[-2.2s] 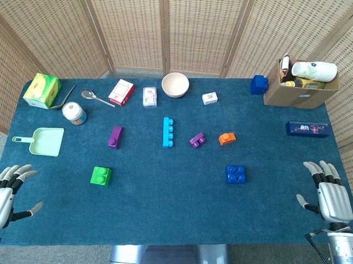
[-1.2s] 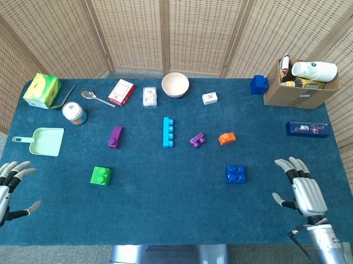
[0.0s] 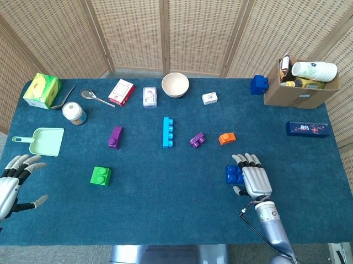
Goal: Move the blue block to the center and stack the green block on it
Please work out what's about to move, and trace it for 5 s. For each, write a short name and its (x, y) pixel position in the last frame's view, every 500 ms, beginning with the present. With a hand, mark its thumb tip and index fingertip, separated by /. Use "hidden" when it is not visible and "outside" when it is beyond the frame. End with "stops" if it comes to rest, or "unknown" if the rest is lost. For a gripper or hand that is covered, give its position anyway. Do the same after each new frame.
blue four-stud block: (236, 174) (236, 174) (235, 174) (231, 174) (209, 175) (182, 175) (165, 173) (156, 171) (154, 170) stops
left robot hand: (47, 196)/(45, 164) (47, 197)/(46, 166) (47, 197)/(45, 166) (45, 197)/(43, 166) (42, 197)/(39, 165) (36, 197)/(33, 165) (32, 197)/(28, 165) (29, 197)/(24, 166) (29, 196)/(23, 165) (32, 195)/(28, 163) (41, 191)/(40, 160)
right robot hand: (234, 187)/(233, 156) (234, 187)/(233, 159) (234, 186)/(231, 164) (229, 184)/(226, 165) (209, 185)/(203, 165) (186, 185)/(175, 166) (169, 182)/(157, 165) (161, 179)/(148, 163) (159, 178)/(146, 161) (166, 176)/(149, 151) (190, 162)/(177, 134)

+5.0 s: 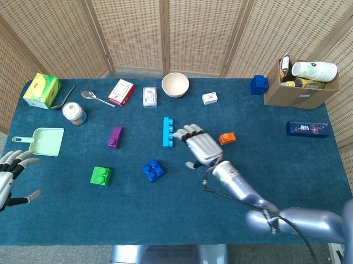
green block: (101, 176) (101, 176) (101, 176) (101, 176) (101, 176) (101, 176) (101, 176) (100, 174) (105, 167) (114, 161) (133, 164)
left robot hand: (40, 191)/(39, 160) (53, 189)/(58, 157) (68, 187)/(77, 156) (77, 190)/(88, 162) (87, 191)/(97, 164) (93, 188)/(102, 163) (96, 188)/(105, 165) (97, 184)/(104, 163) (100, 176)/(111, 157) (106, 170)/(121, 152) (124, 171)/(140, 155)
right robot hand: (186, 163)/(173, 135) (238, 144)/(235, 120) (272, 140)/(272, 116) (286, 150)/(290, 125) (291, 156)/(297, 132) (294, 158)/(299, 134) (297, 160)/(302, 136) (301, 161)/(308, 137) (302, 162)/(309, 138) (302, 162)/(310, 139) (310, 164)/(321, 141)

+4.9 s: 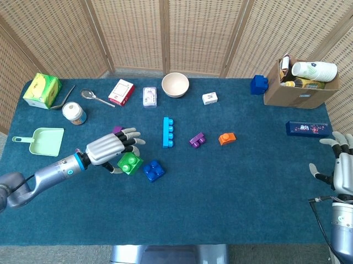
green block: (130, 163) (142, 165) (149, 166) (150, 168) stops
left robot hand: (122, 171)/(138, 154) (134, 173)/(150, 158) (140, 173)/(157, 159) (142, 175)/(159, 161) (142, 174)/(159, 160) (143, 173)/(162, 158) (142, 171)/(167, 150) (143, 169)/(167, 144) (146, 176)/(162, 145) (156, 177)/(168, 149) (166, 180)/(176, 153)
right robot hand: (310, 164)/(320, 141) (313, 164)/(323, 140) (316, 164)/(327, 141) (319, 166)/(331, 142) (320, 166)/(333, 142) (322, 166)/(336, 143) (324, 167)/(338, 143) (324, 167)/(338, 143) (321, 166)/(335, 143) (323, 167)/(337, 144) (326, 169)/(341, 146)

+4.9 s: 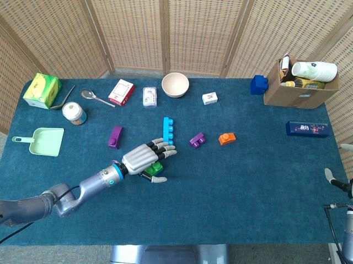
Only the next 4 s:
left robot hand: (166, 179)/(176, 152) (167, 183)/(178, 156) (166, 186)/(176, 158) (166, 185)/(176, 157) (166, 185)/(176, 157) (166, 181)/(175, 152) (144, 170)/(151, 137) (80, 163)/(79, 130) (33, 171)/(25, 142)
right robot hand: (326, 169)/(341, 146) (328, 169)/(343, 146) (327, 169)/(343, 146) (327, 169)/(342, 146) (328, 169)/(343, 146) (329, 169)/(344, 145) (324, 166)/(337, 142) (309, 164)/(317, 140) (300, 166)/(304, 141)

